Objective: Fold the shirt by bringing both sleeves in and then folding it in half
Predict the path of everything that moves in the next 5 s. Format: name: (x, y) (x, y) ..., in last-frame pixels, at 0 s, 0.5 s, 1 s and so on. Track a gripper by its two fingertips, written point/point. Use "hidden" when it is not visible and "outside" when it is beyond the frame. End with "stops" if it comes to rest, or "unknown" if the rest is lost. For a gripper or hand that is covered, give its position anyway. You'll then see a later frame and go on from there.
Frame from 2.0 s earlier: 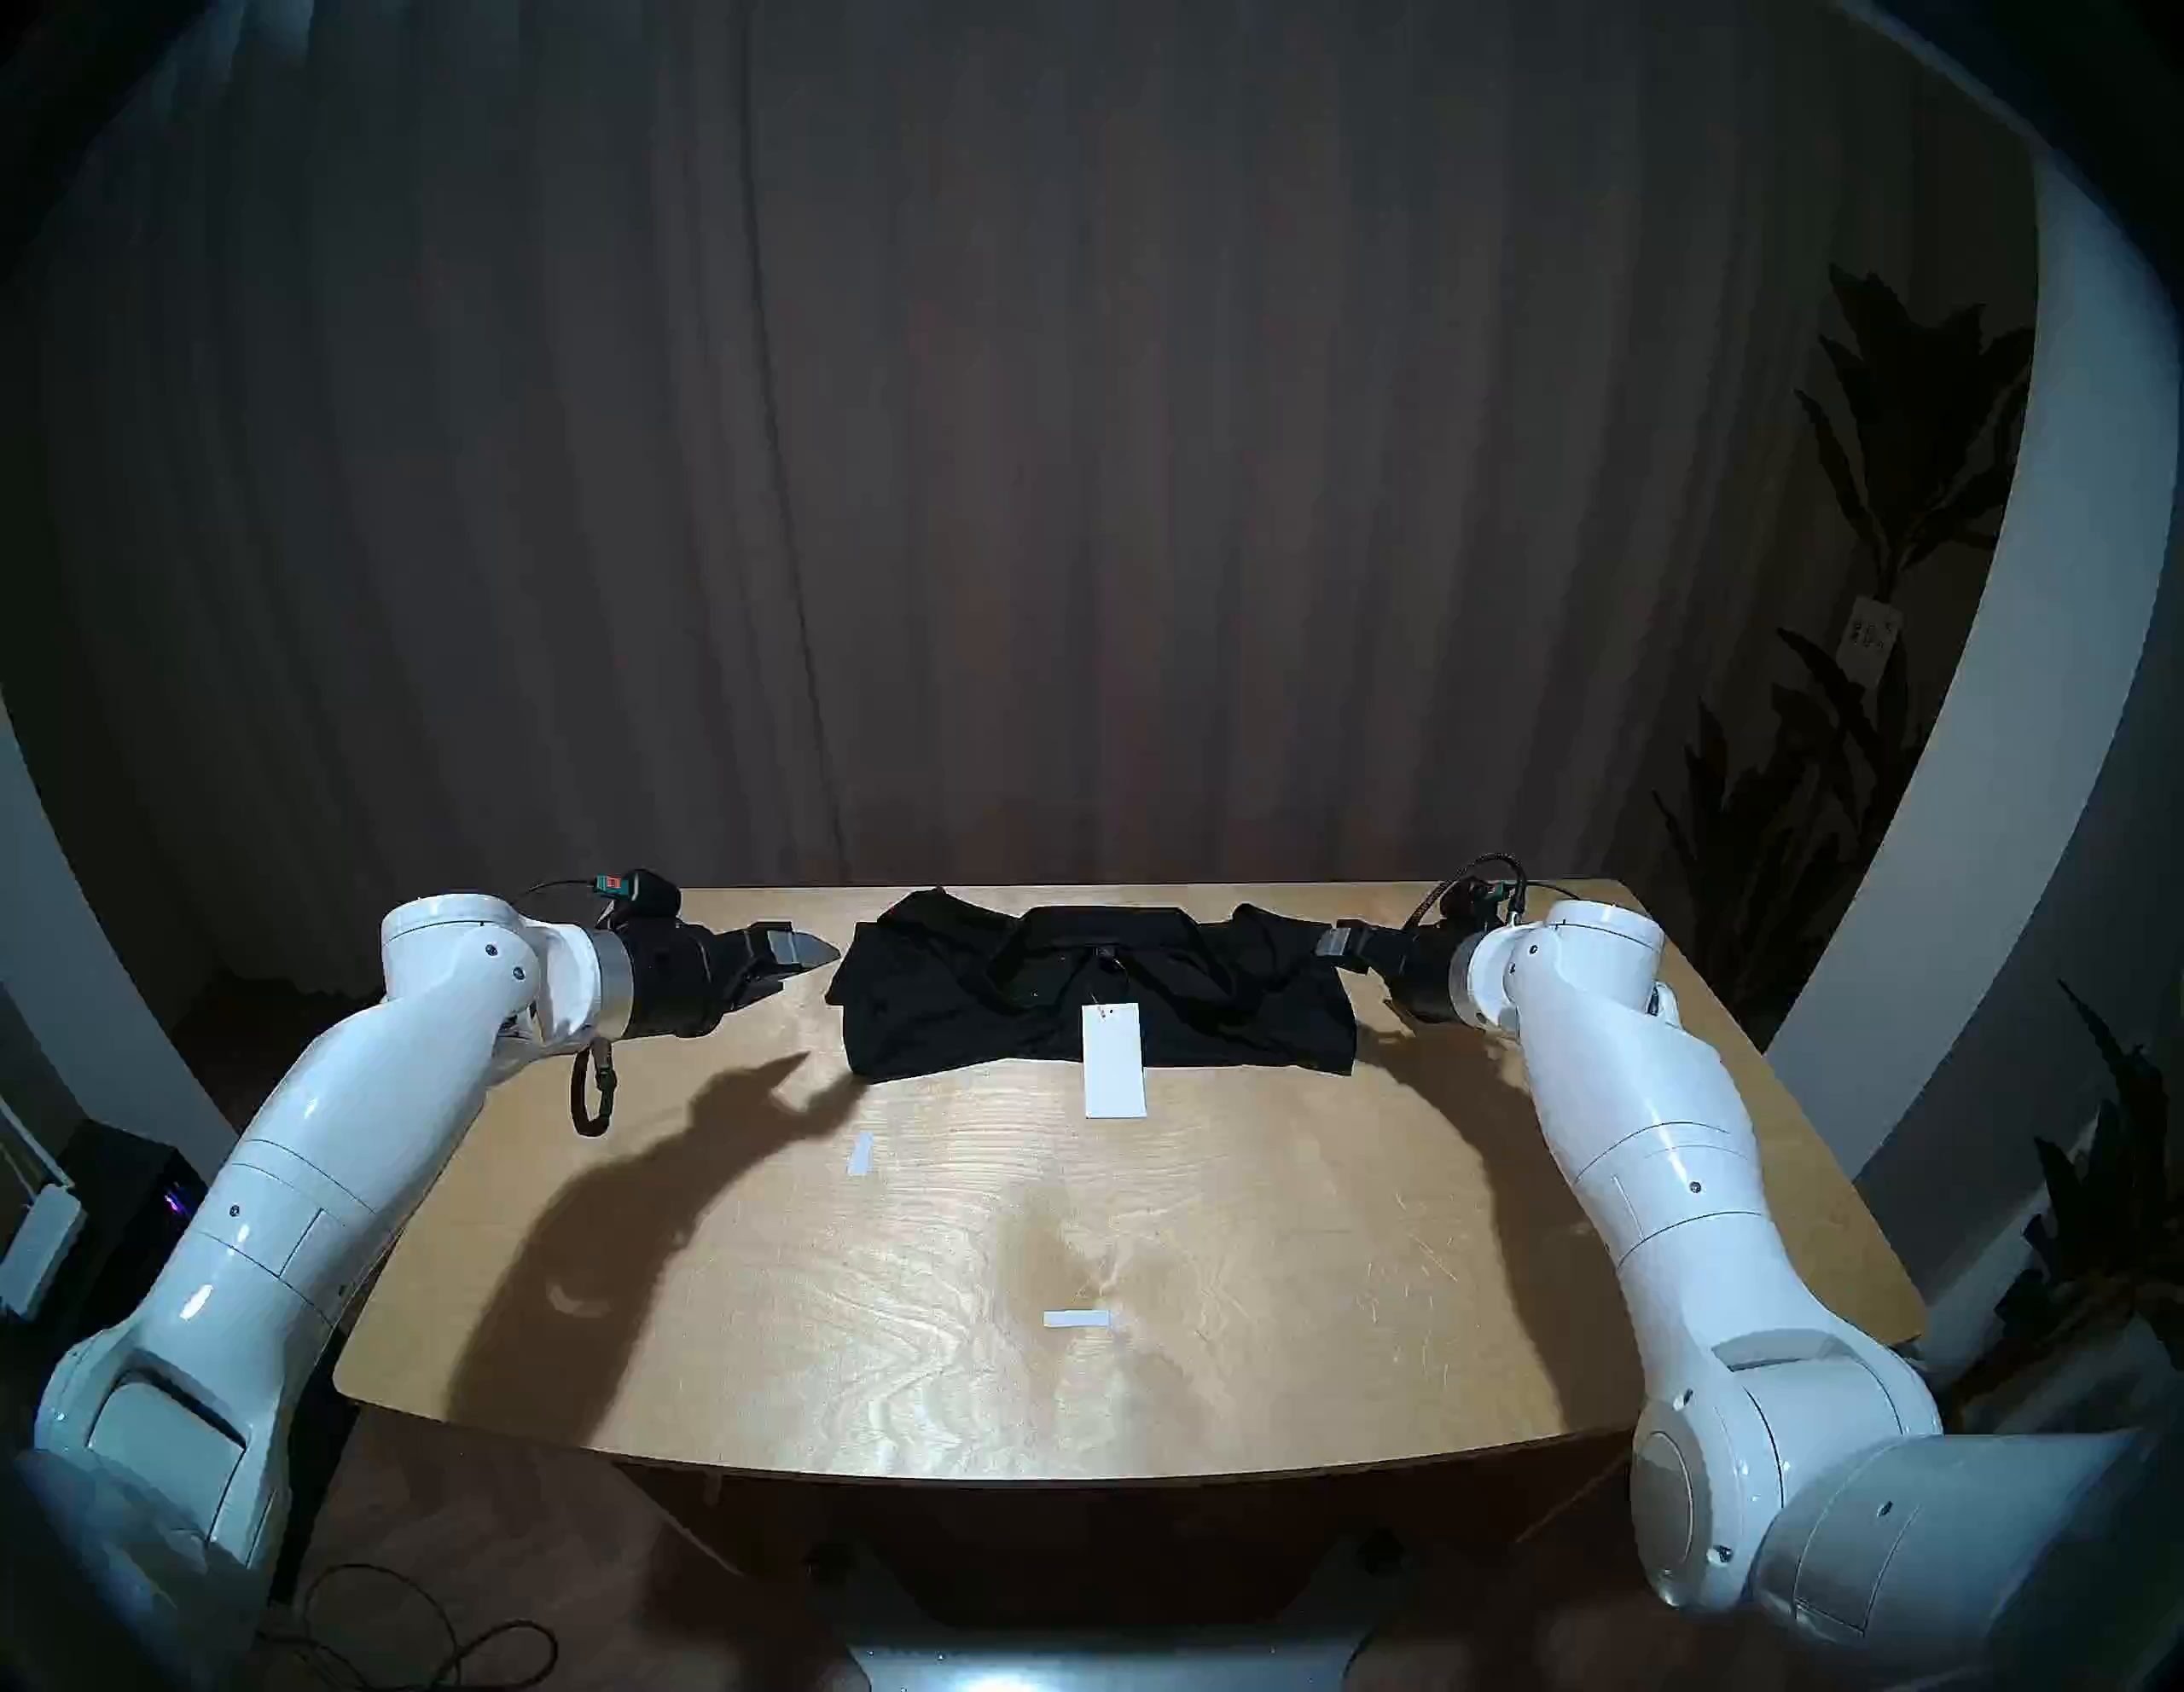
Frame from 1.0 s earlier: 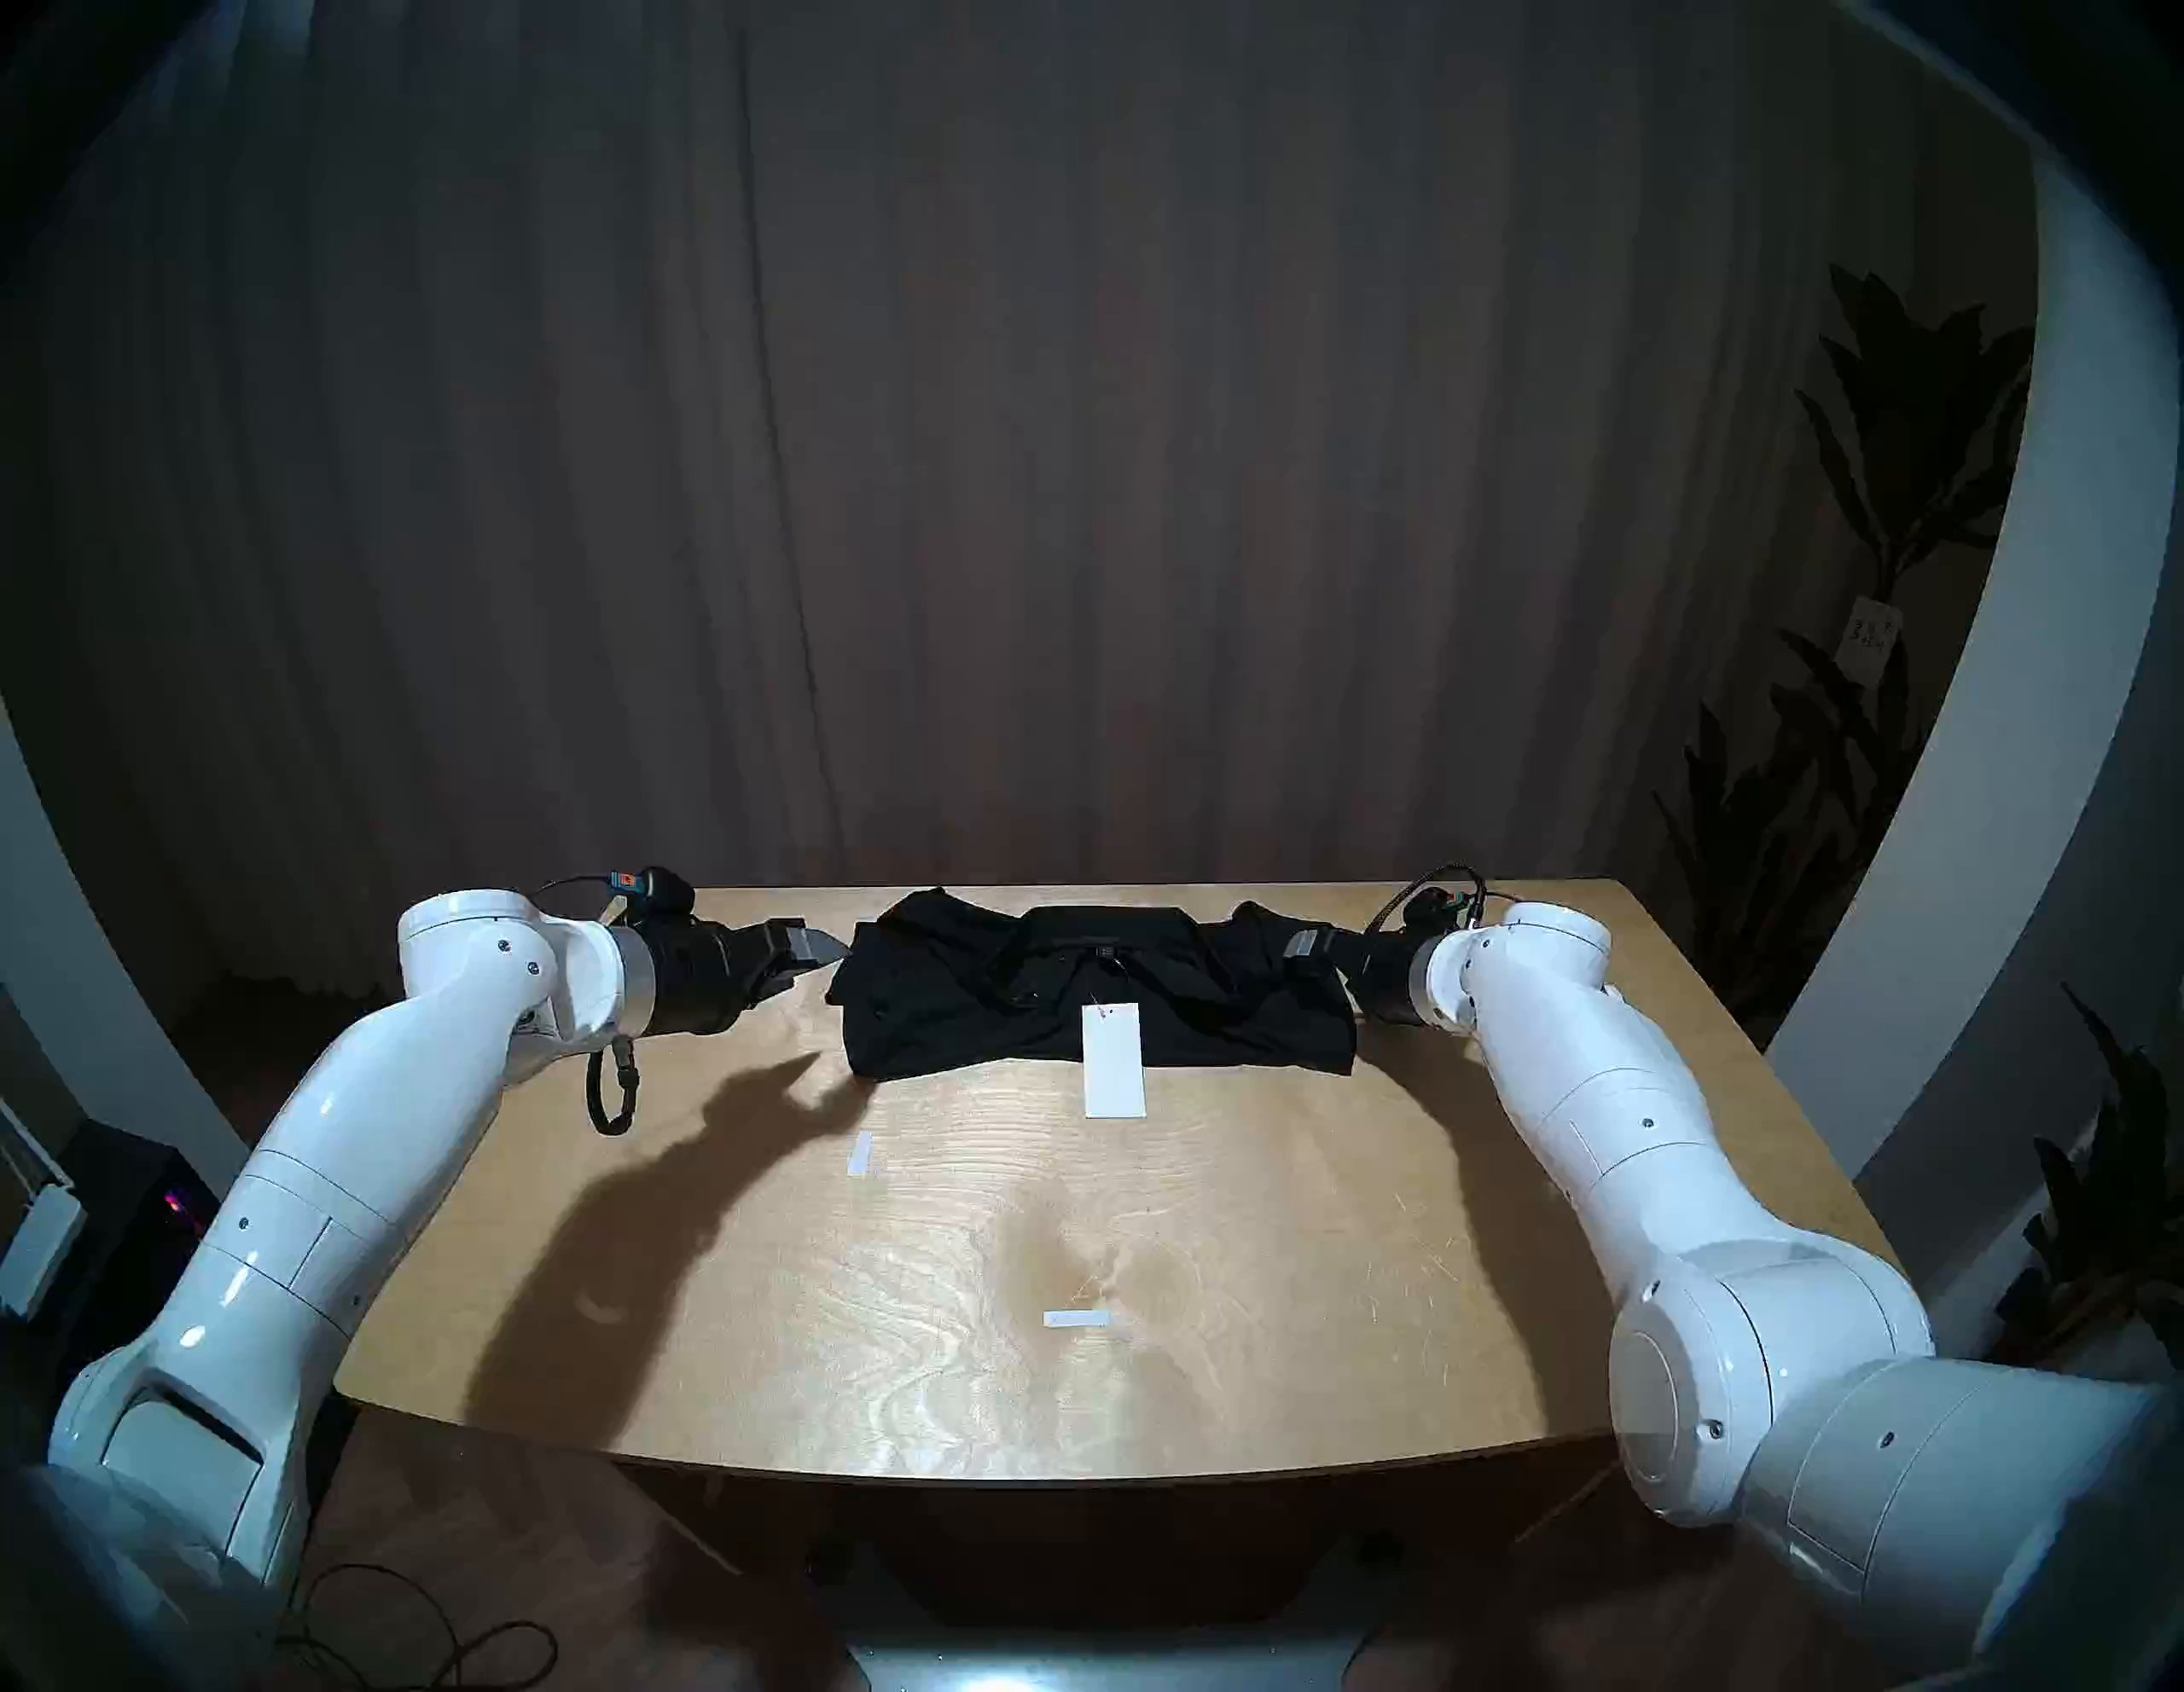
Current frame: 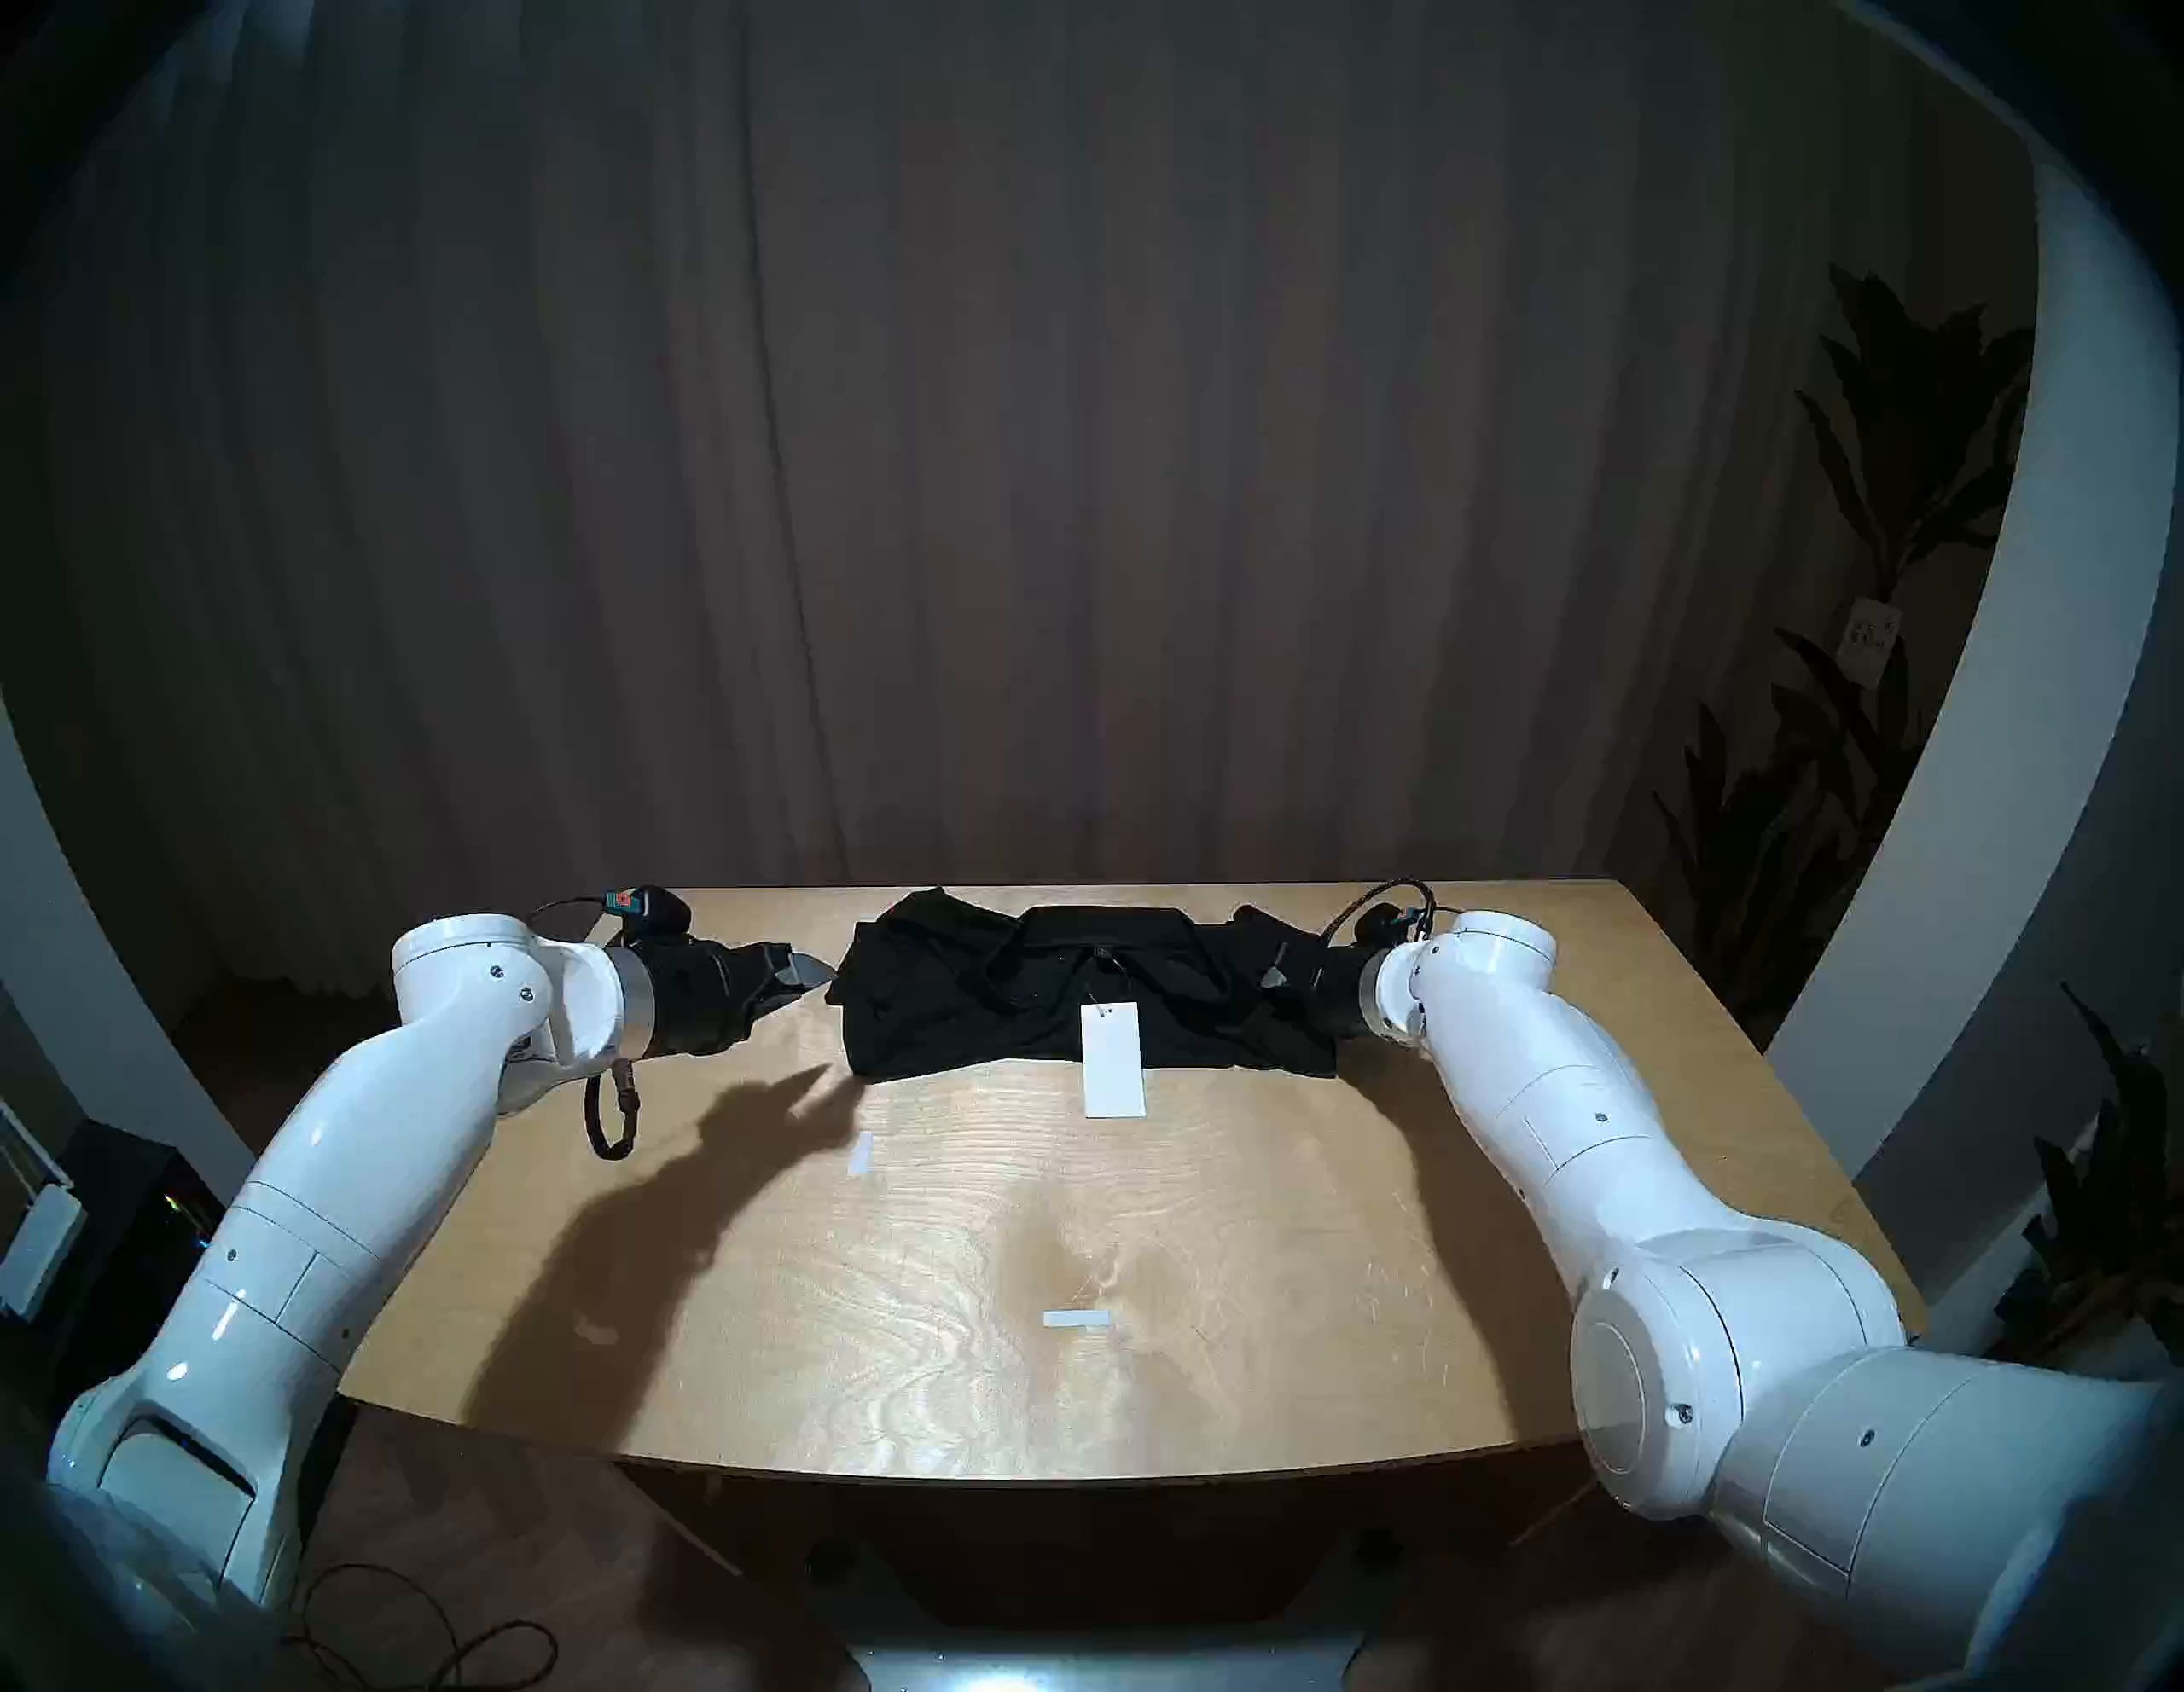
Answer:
black shirt with white tag: (1089, 986) (1075, 982) (1048, 981) (1021, 980) (997, 979) (981, 981) (966, 982) stops
robot's left gripper: (797, 999)/(838, 975) (794, 1005)/(828, 986) (785, 1005)/(816, 986) (765, 1022)/(794, 1004) (733, 1043)/(758, 1025) (699, 1041)/(720, 1023) (653, 1019)/(674, 999) (618, 1037)/(638, 1015) (598, 1054)/(616, 1032) (584, 1066)/(601, 1043) (572, 1072)/(589, 1049)
robot's right gripper: (1276, 995)/(1258, 983) (1252, 970)/(1247, 966) (1218, 905)/(1213, 902) (1145, 892)/(1141, 890) (1062, 884)/(1058, 882) (971, 907)/(966, 906) (906, 926)/(901, 925) (885, 952)/(880, 951) (892, 953)/(866, 947) (899, 945)/(813, 933) (867, 921)/(779, 916)

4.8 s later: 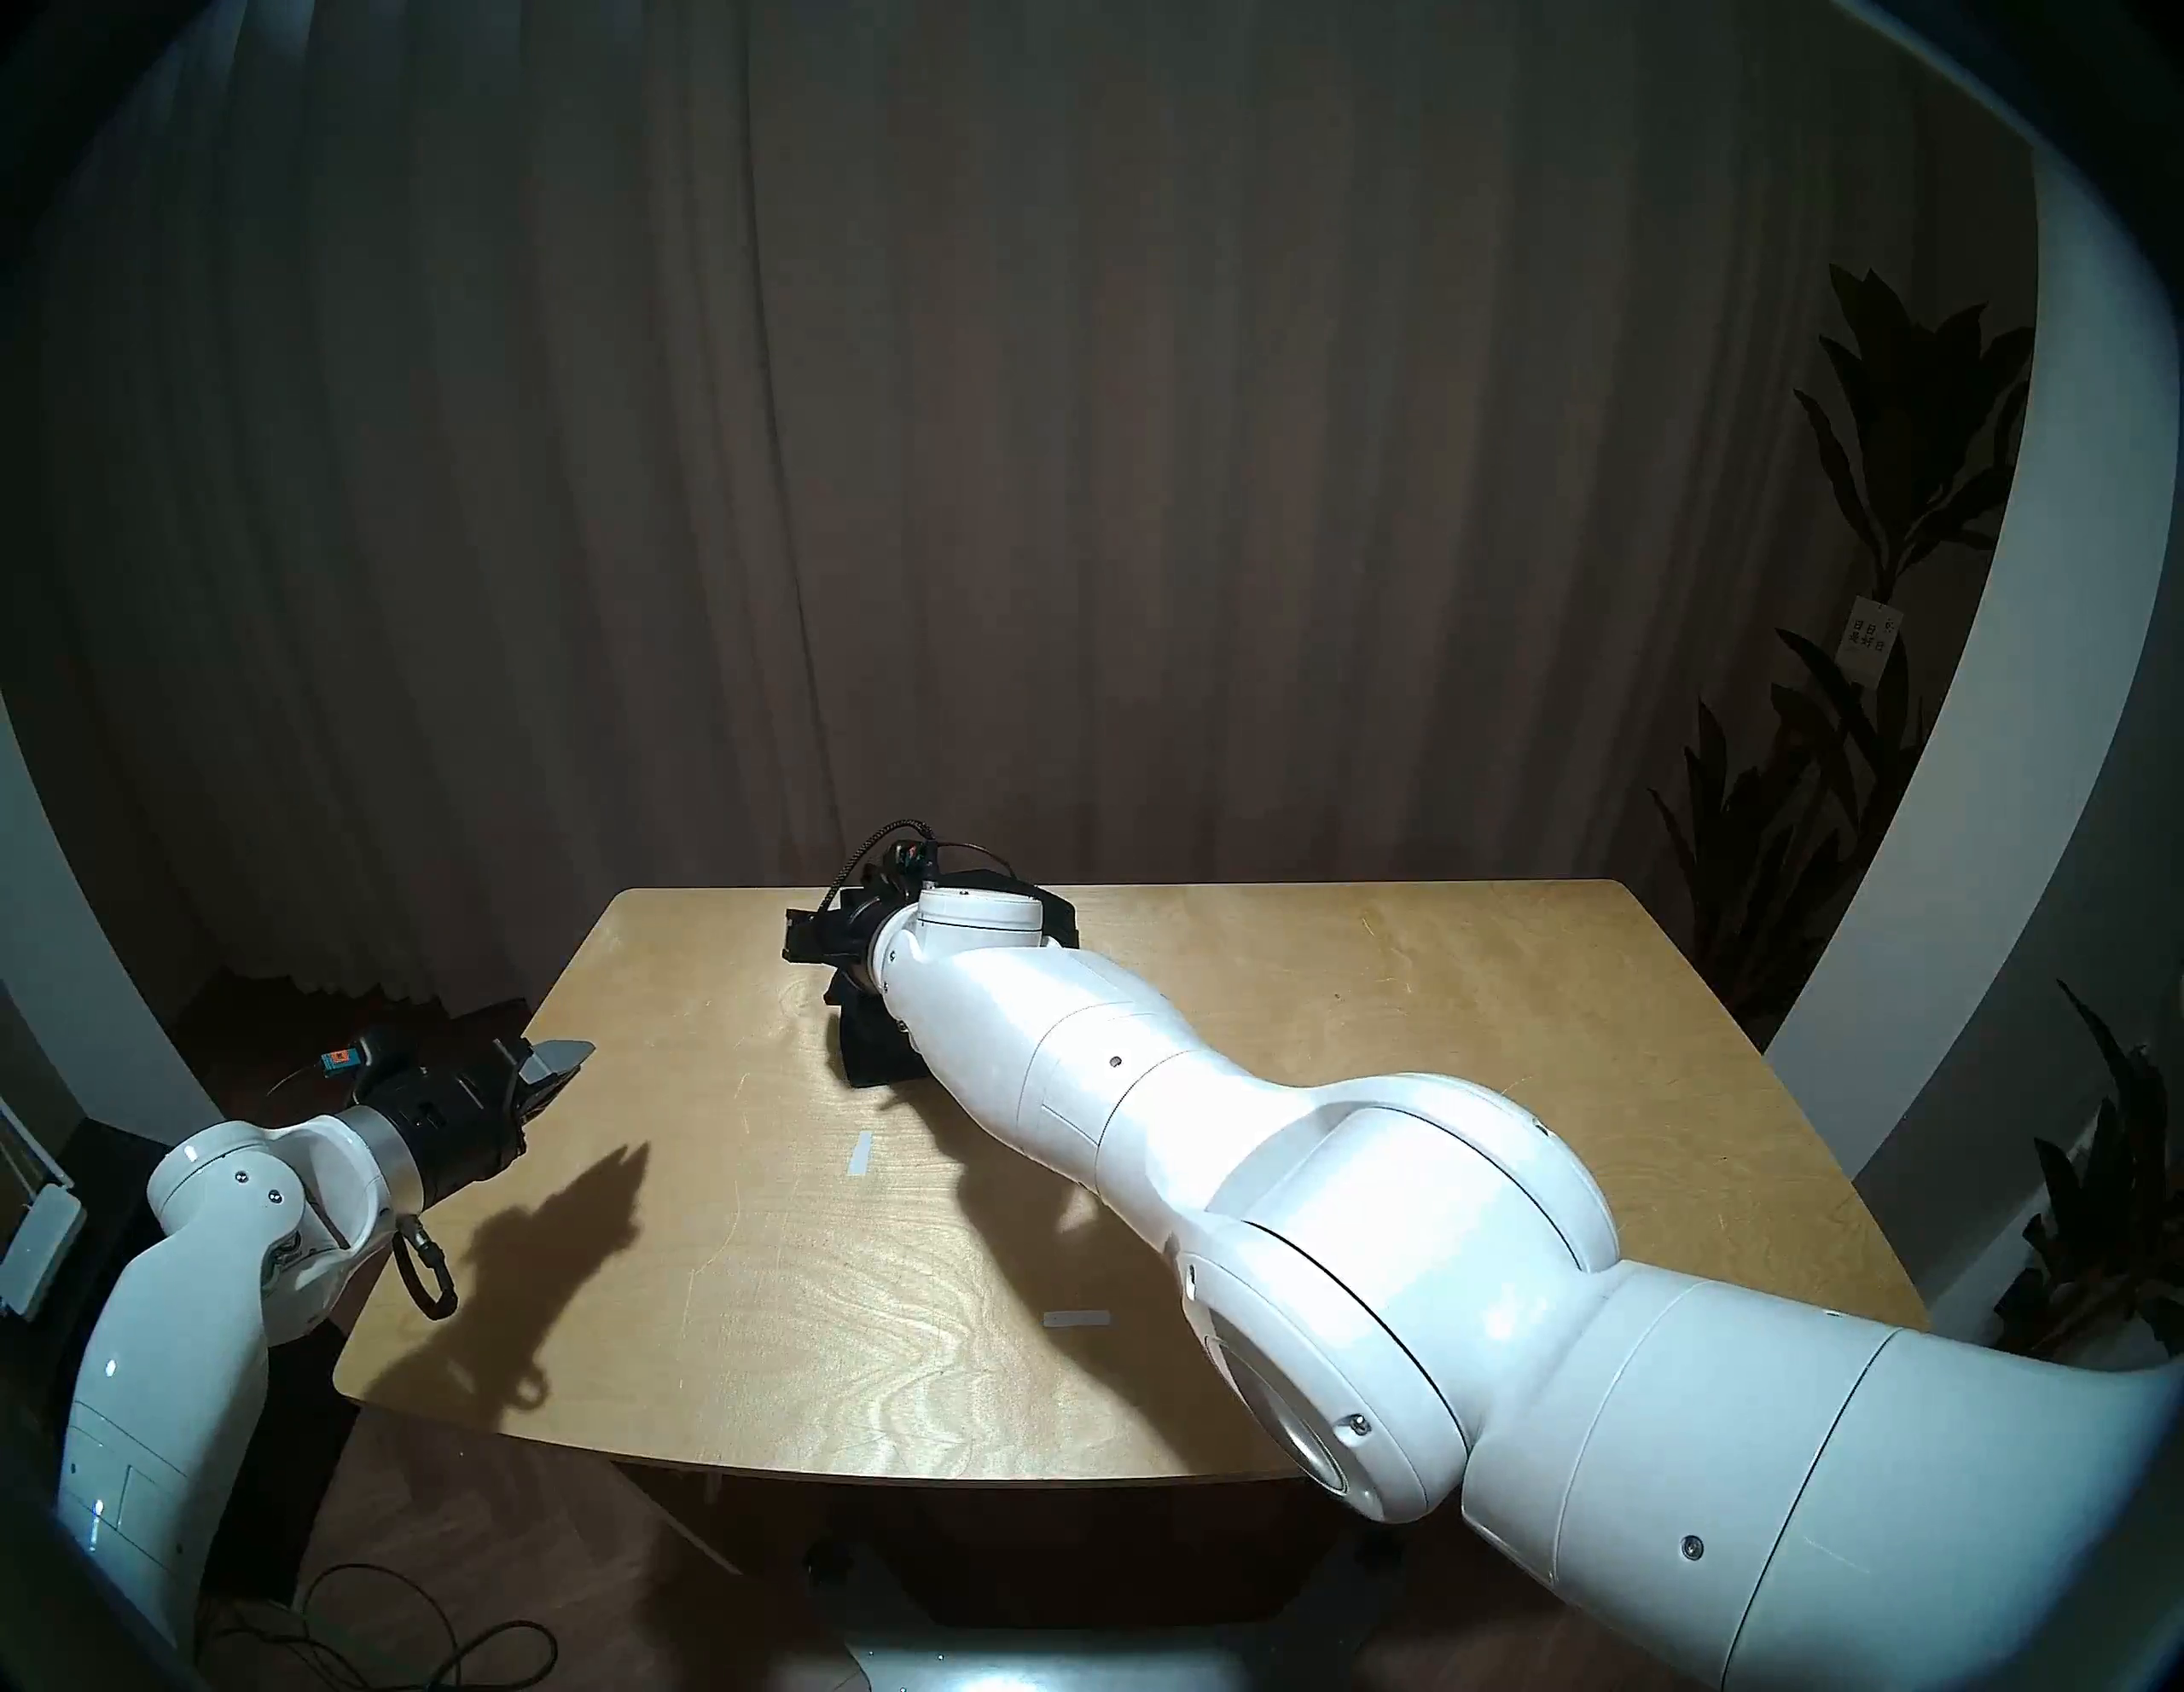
robot's left gripper: (578, 1071)/(595, 1047) (557, 1043)/(572, 1022) (585, 949)/(608, 929) (650, 901)/(652, 900) (688, 898)/(690, 897) (706, 892)/(729, 886) (658, 898)/(747, 882) (628, 898)/(720, 886) (649, 884)/(743, 876) (684, 876)/(779, 871) (679, 867)/(775, 864)
robot's right gripper: (881, 932)/(794, 926) (846, 880)/(756, 884) (919, 784)/(834, 810) (1129, 752)/(1048, 770) (1263, 796)/(1184, 806) (1314, 837)/(1236, 841) (1330, 841)/(1251, 841) (1315, 826)/(1236, 825) (1323, 819)/(1245, 817) (1330, 819)/(1251, 816) (1348, 816)/(1269, 813)

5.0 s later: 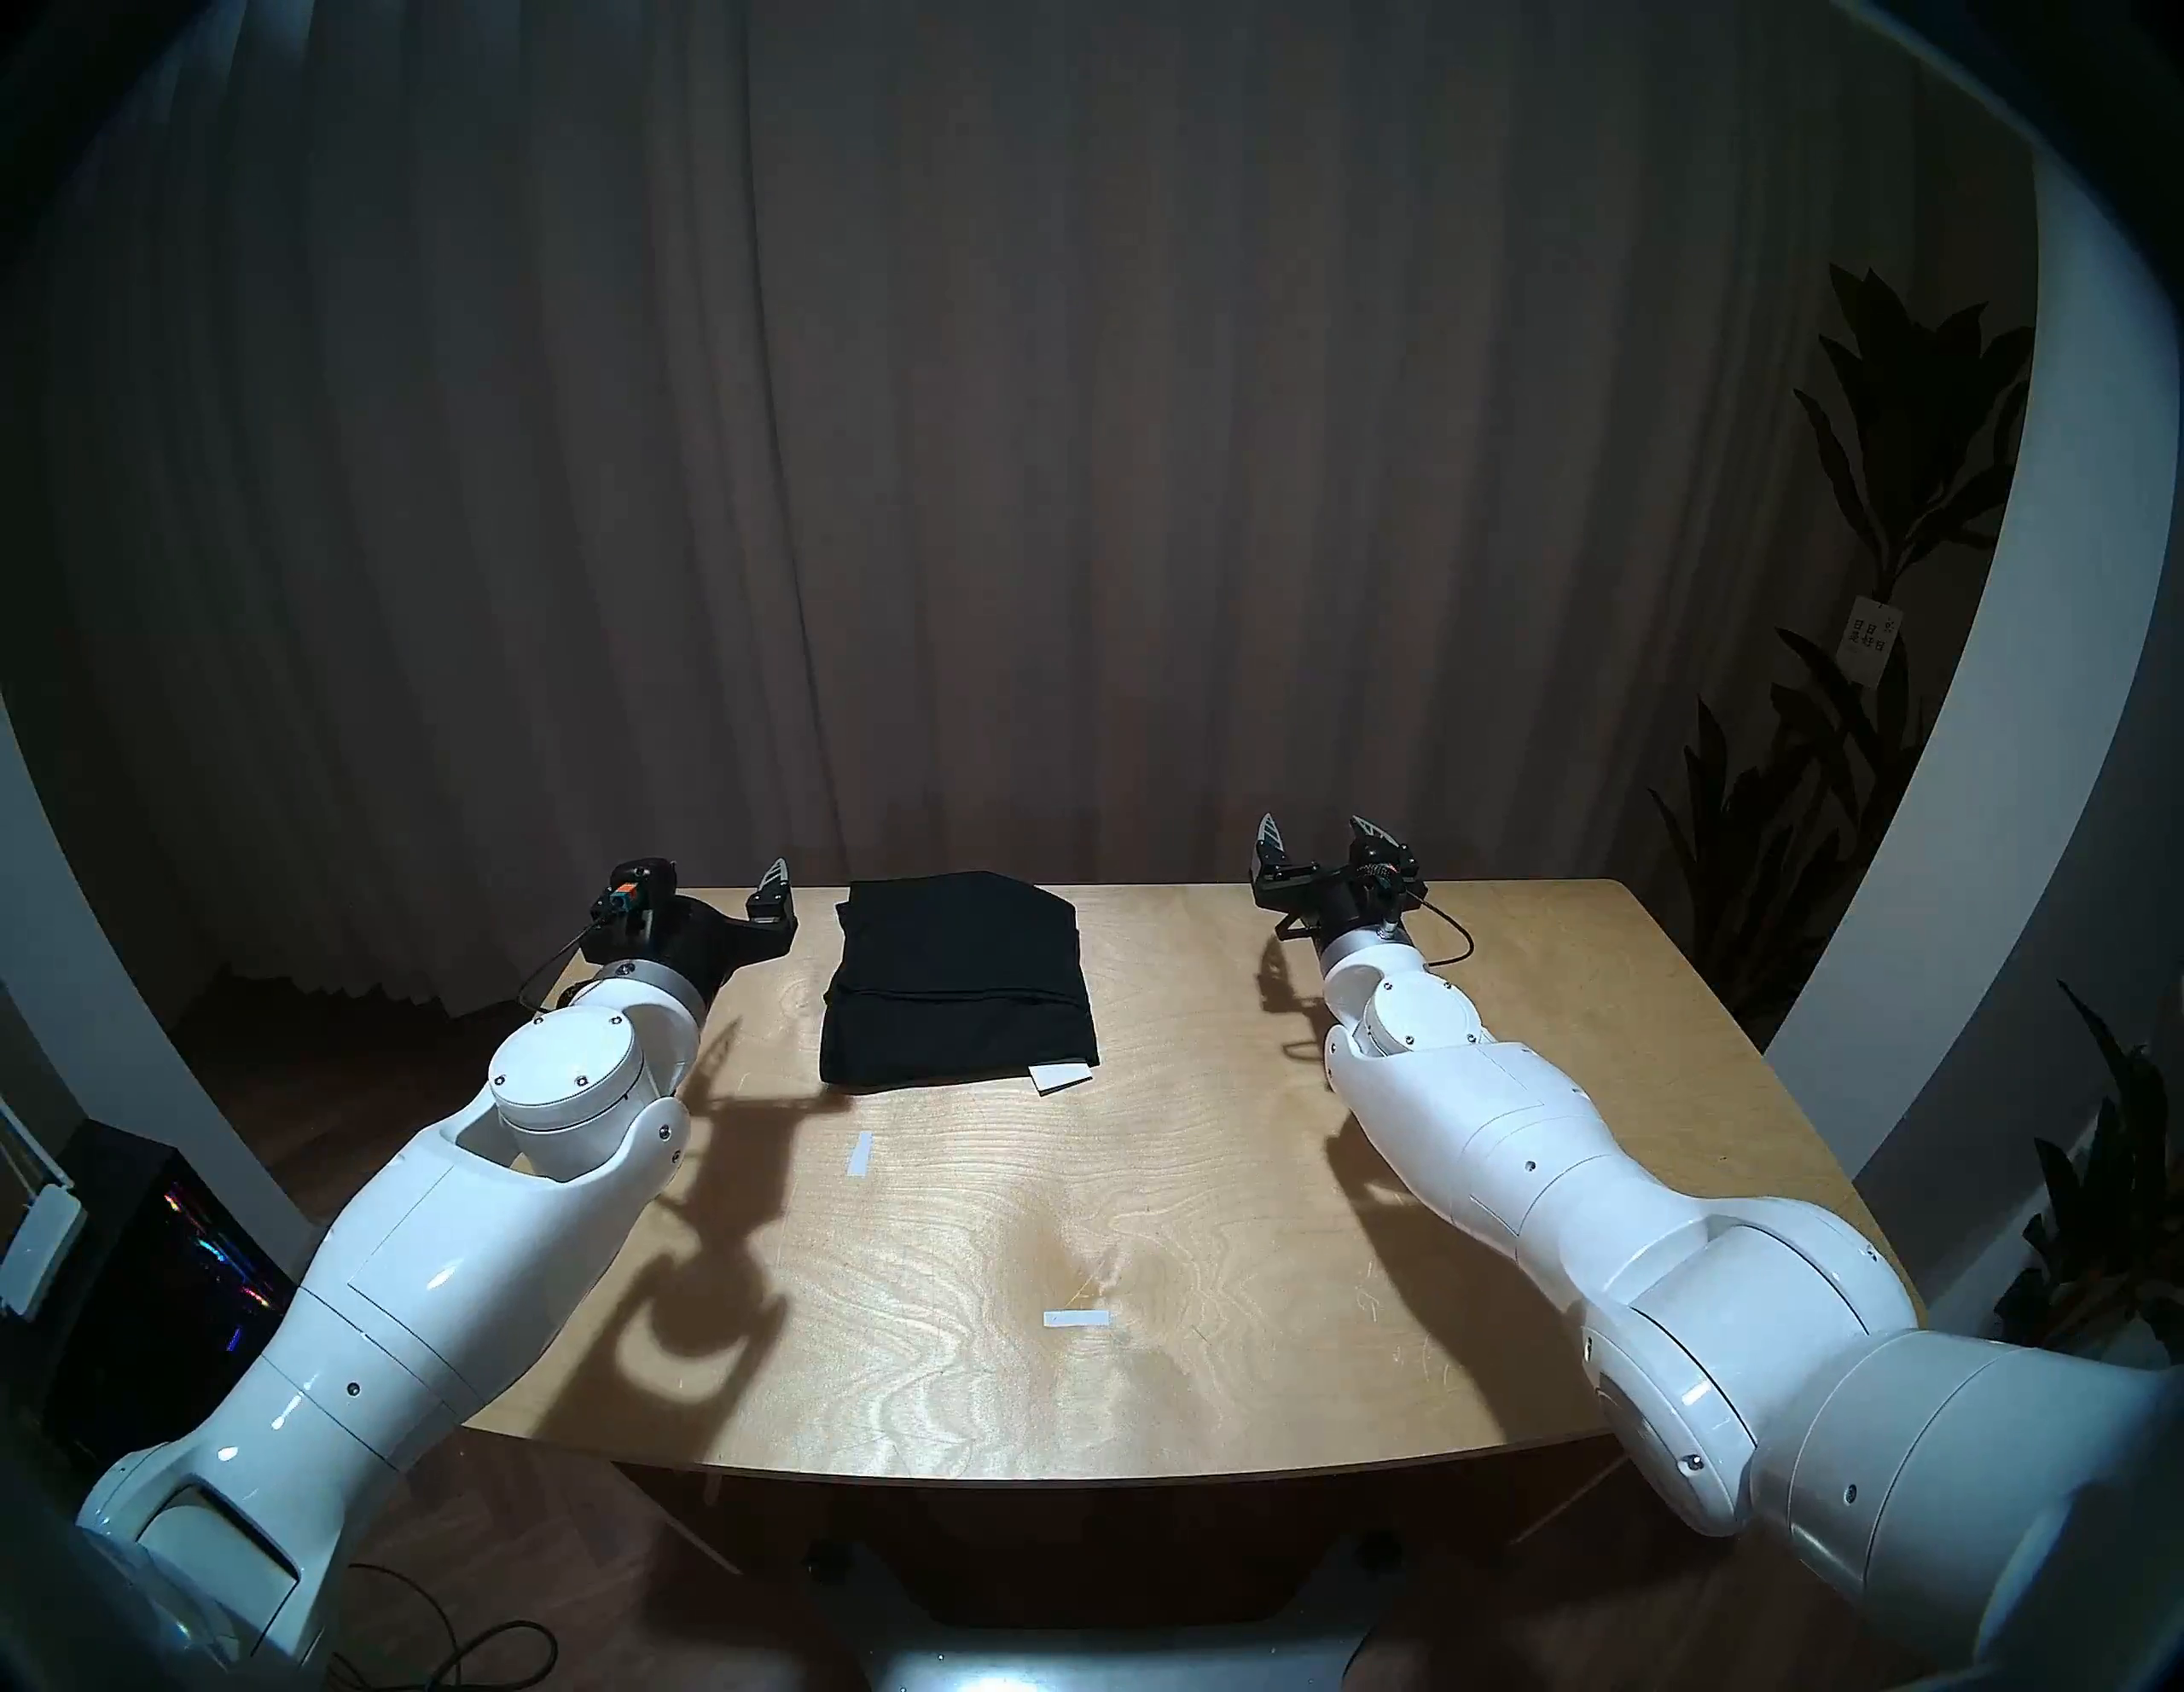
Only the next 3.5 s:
robot's left gripper: (679, 867)/(775, 864) (699, 834)/(795, 833) (684, 842)/(780, 845) (686, 844)/(781, 852) (705, 824)/(799, 839) (708, 827)/(801, 842) (736, 828)/(822, 842) (707, 824)/(792, 831)
robot's right gripper: (1348, 816)/(1269, 813) (1354, 817)/(1274, 813) (1367, 793)/(1286, 789) (1391, 803)/(1309, 798) (1387, 827)/(1303, 825) (1400, 854)/(1316, 856) (1417, 857)/(1336, 861) (1431, 852)/(1352, 851)

